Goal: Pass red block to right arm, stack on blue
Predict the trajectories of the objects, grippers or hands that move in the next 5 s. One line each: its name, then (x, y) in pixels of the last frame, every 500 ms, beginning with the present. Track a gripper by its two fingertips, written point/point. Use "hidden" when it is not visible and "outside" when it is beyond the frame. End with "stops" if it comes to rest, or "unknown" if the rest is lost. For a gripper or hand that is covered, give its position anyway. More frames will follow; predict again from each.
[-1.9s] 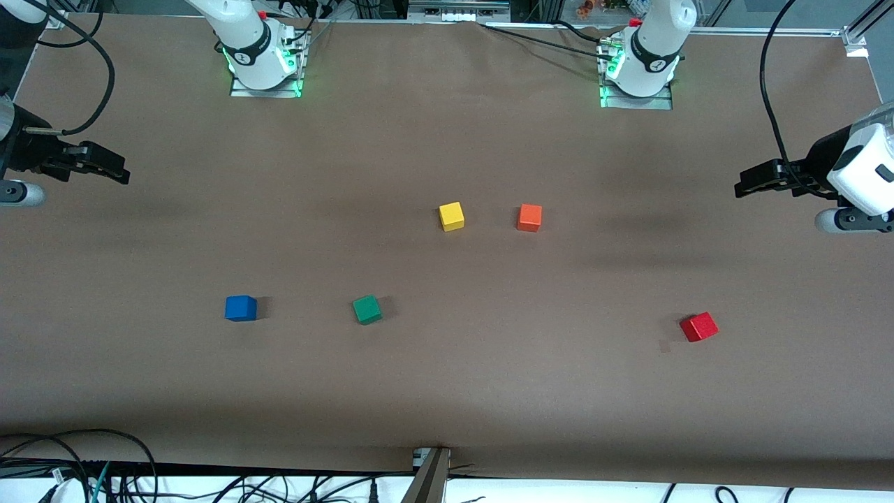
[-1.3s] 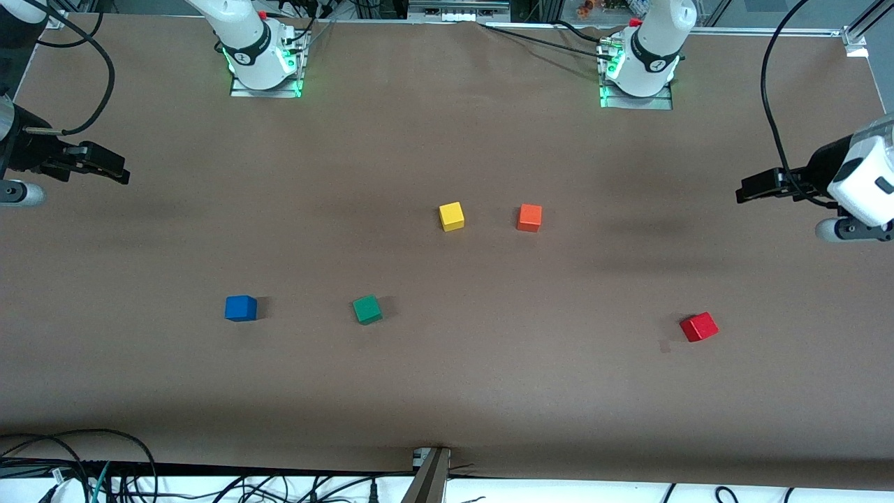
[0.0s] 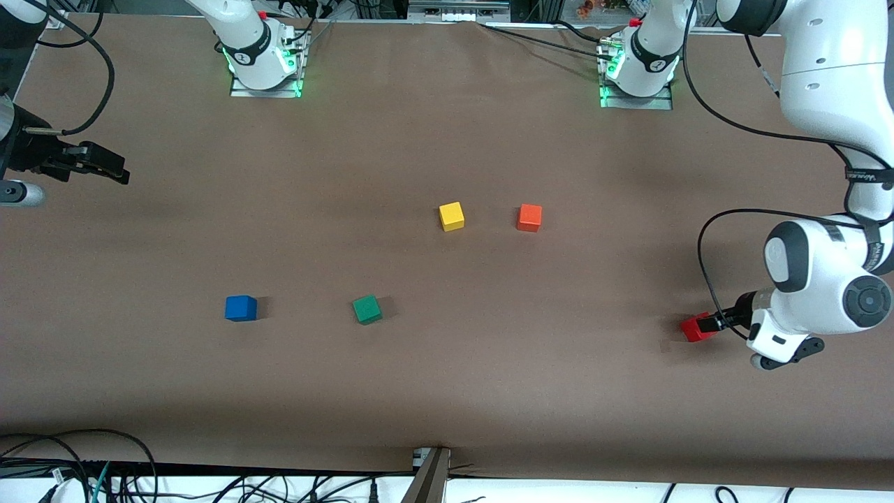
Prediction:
red block: (698, 327) (698, 327) (698, 327) (698, 327) (698, 327) (698, 328) (699, 331) (659, 332) (579, 312) (511, 272) (460, 256)
robot's left gripper: (698, 323)/(733, 310) (685, 327)/(717, 312) (676, 330)/(707, 314) (678, 328)/(709, 312) (680, 330)/(705, 316) (682, 332)/(706, 319) (690, 330)/(709, 323) (652, 336)/(676, 337) (564, 300)/(589, 314) (501, 256)/(518, 280) (458, 240)/(466, 269)
robot's right gripper: (70, 176)/(124, 179) (70, 176)/(124, 179) (70, 176)/(124, 179) (70, 176)/(124, 179) (70, 176)/(124, 179) (70, 176)/(124, 179) (70, 176)/(124, 179) (70, 176)/(124, 179) (70, 176)/(124, 179) (69, 180)/(123, 183) (96, 180)/(140, 177)

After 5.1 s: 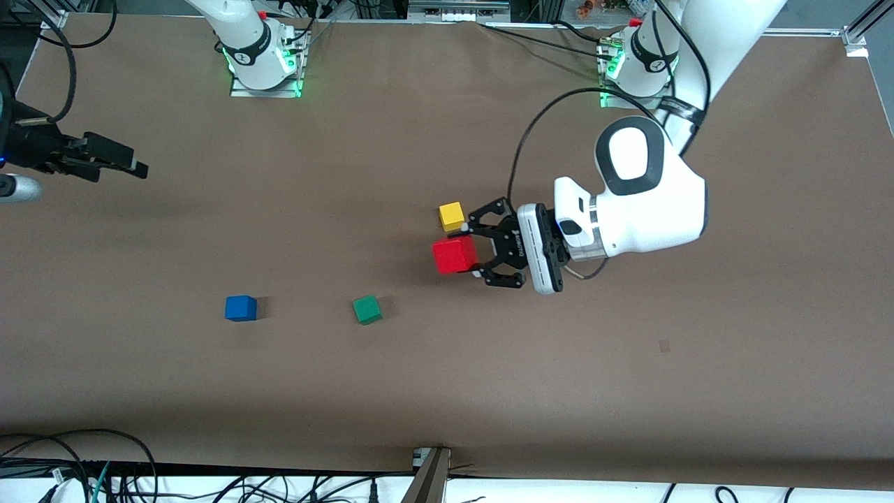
red block: (454, 254) (424, 239) (394, 223) (366, 212) (347, 216) (344, 219) (342, 222) stops
robot's left gripper: (450, 237)/(458, 267) (415, 223)/(422, 256) (381, 203)/(386, 235) (362, 196)/(366, 229) (344, 202)/(349, 235) (342, 204)/(347, 237) (340, 206)/(345, 239) (340, 207)/(345, 240) stops
robot's right gripper: (100, 177)/(144, 174) (137, 162)/(175, 153) (170, 159)/(196, 142) (230, 179)/(238, 166) (266, 200)/(257, 198) (288, 225)/(267, 235) (314, 230)/(295, 241) (331, 232)/(315, 243) (344, 234)/(330, 246) stops

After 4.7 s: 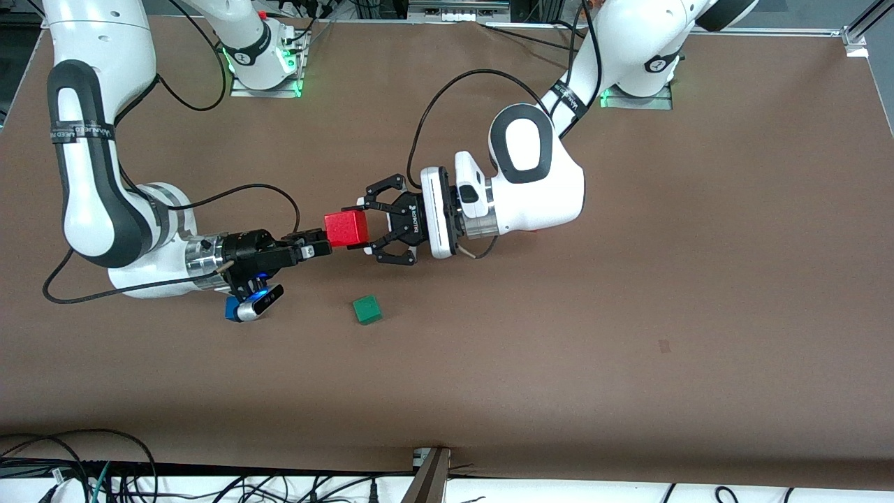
red block: (345, 228) (344, 228) (343, 228) (342, 228) (341, 228) (336, 232) (305, 237) (261, 243) (230, 260) (216, 273) (220, 284)
robot's left gripper: (343, 213)/(348, 245) (340, 212)/(346, 244) (340, 213)/(345, 245) (339, 214)/(345, 245) (339, 213)/(344, 245) (339, 206)/(347, 251) (348, 211)/(359, 264) (424, 240)/(430, 290) (537, 249)/(547, 289) (634, 260)/(656, 298) (738, 258)/(776, 296)
robot's right gripper: (346, 233)/(333, 245) (346, 232)/(333, 243) (347, 232)/(336, 241) (345, 228)/(334, 236) (343, 227)/(335, 234) (338, 229)/(329, 236) (307, 236)/(297, 241) (253, 244)/(256, 244) (212, 263)/(229, 260) (190, 274)/(213, 271) (204, 284)/(227, 282)

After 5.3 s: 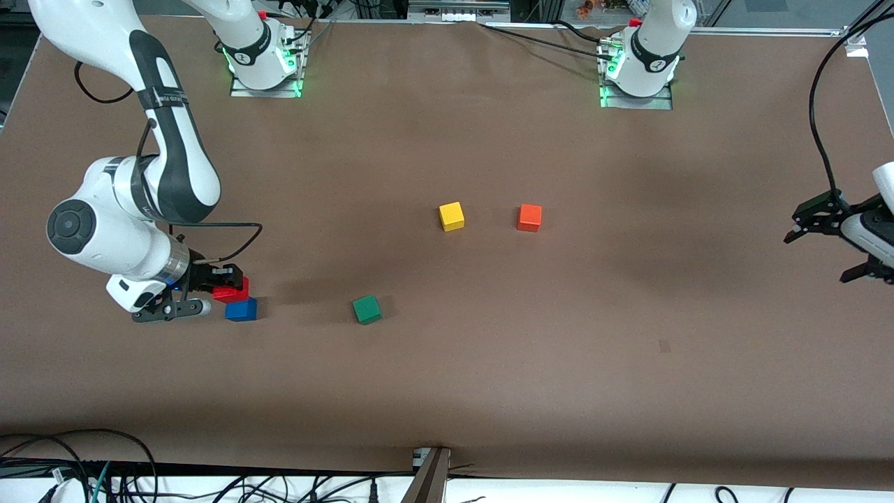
robot's left gripper: (786, 242)/(837, 278) (768, 217)/(824, 231) (765, 196)/(819, 203) (754, 186)/(807, 193) (745, 185)/(797, 193) (738, 192)/(790, 200) (738, 194)/(790, 202) (735, 194)/(788, 202) (736, 195)/(790, 204) stops

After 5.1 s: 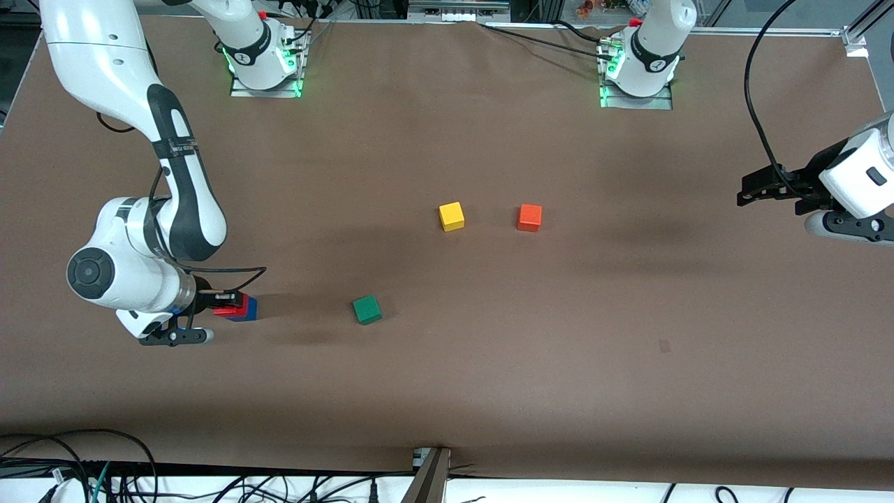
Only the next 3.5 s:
robot's right gripper: (216, 305)/(238, 304) (215, 305)/(238, 304) (213, 305)/(239, 304) (197, 308)/(236, 307) (163, 303)/(206, 303) (115, 236)/(164, 234) (89, 178)/(142, 176) (105, 178)/(161, 173)

